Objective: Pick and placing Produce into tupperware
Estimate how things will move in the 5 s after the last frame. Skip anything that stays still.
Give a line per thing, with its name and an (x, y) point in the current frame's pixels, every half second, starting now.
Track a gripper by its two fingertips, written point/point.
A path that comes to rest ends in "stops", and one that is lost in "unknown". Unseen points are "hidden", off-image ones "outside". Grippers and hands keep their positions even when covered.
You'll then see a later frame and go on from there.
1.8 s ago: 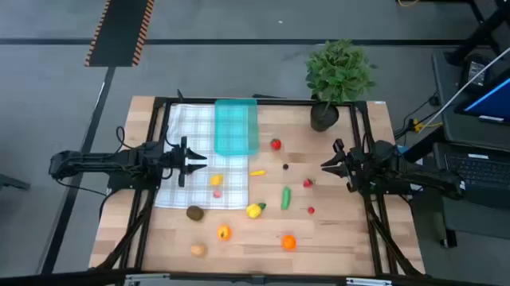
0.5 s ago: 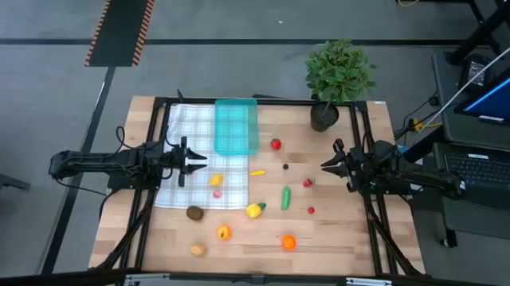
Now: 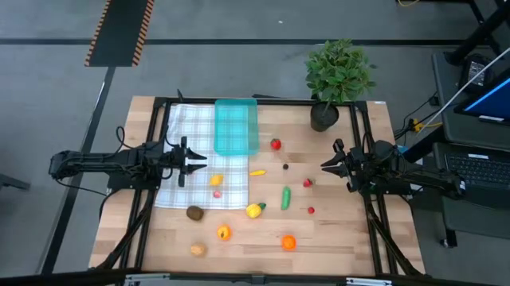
robot's right gripper: (322, 169)/(322, 166) (322, 169)/(322, 166) (322, 169)/(322, 166) (322, 169)/(322, 166) (321, 163)/(321, 160) (321, 165)/(320, 162) (322, 168)/(321, 165) (321, 168)/(321, 165) (320, 167)/(320, 164) (314, 162)/(313, 159) (304, 159)/(303, 157)

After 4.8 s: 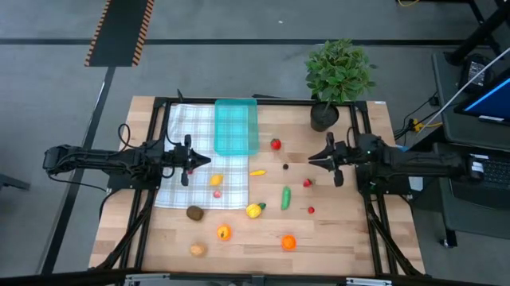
robot's right gripper: (309, 162)/(308, 159) (296, 159)/(296, 156) (291, 160)/(291, 147) (288, 155)/(291, 140) (277, 143)/(286, 130) (271, 146)/(282, 136) (274, 148)/(285, 140) (272, 149)/(284, 141) stops

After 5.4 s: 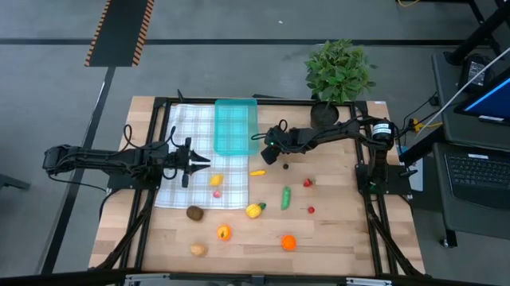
large red strawberry: hidden hidden hidden (278, 135) (275, 148) (273, 152) (270, 145) (264, 139) (245, 123) (246, 117) (247, 111)
robot's left gripper: (211, 162)/(211, 166) (211, 163)/(211, 165) (211, 162)/(211, 165) (211, 160)/(211, 165) (211, 158)/(211, 161) (211, 157)/(211, 160) (211, 152)/(211, 156) stops
robot's right gripper: (271, 148)/(278, 142) (272, 147)/(279, 143) (272, 139)/(278, 134) (276, 138)/(280, 131) (271, 154)/(271, 145) (272, 161)/(269, 152) (267, 150)/(266, 141) (260, 144)/(260, 135) (241, 126)/(243, 118) (234, 116)/(238, 109) (242, 112)/(247, 106)

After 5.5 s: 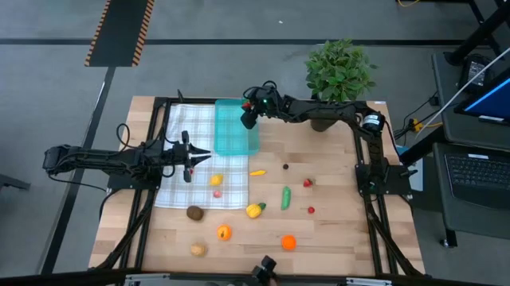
robot's right gripper: (243, 108)/(248, 103) (242, 111)/(247, 106) (242, 111)/(248, 104) (239, 111)/(244, 103) (246, 122)/(249, 112) (272, 142)/(273, 131) (286, 159)/(284, 148) (286, 161)/(284, 150) (286, 172)/(284, 161) stops

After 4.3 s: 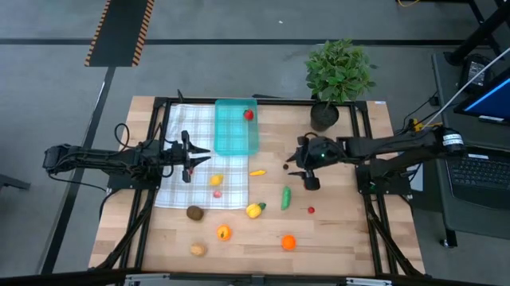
small dark berry: (285, 167) (285, 167) (285, 167) (285, 167) hidden hidden hidden hidden (275, 166) (272, 156) (274, 152)
robot's right gripper: (289, 174)/(287, 162) (286, 171)/(285, 159) (287, 174)/(288, 164) (285, 173)/(287, 163) (285, 171)/(287, 161) (283, 172)/(285, 162) (284, 170)/(285, 164) (284, 170)/(285, 166) (272, 168)/(273, 165) (267, 156)/(267, 152) (274, 155)/(274, 151)

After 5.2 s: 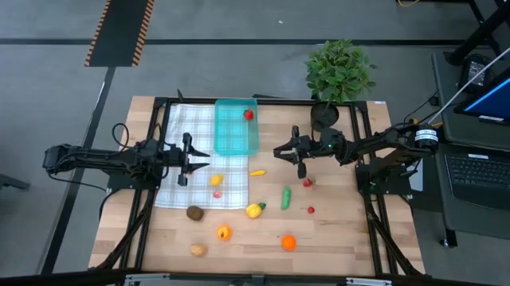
small dark berry: (277, 152) (277, 145) (261, 134) hidden hidden hidden hidden hidden hidden (252, 122) (252, 122)
robot's right gripper: (274, 155)/(274, 151) (274, 147)/(274, 143) (259, 135)/(260, 131) (245, 128)/(246, 125) (247, 122)/(248, 119) (244, 122)/(246, 118) (245, 120)/(247, 117) (245, 122)/(248, 115) (249, 128)/(251, 121) (275, 134)/(276, 125) (293, 147)/(293, 137)

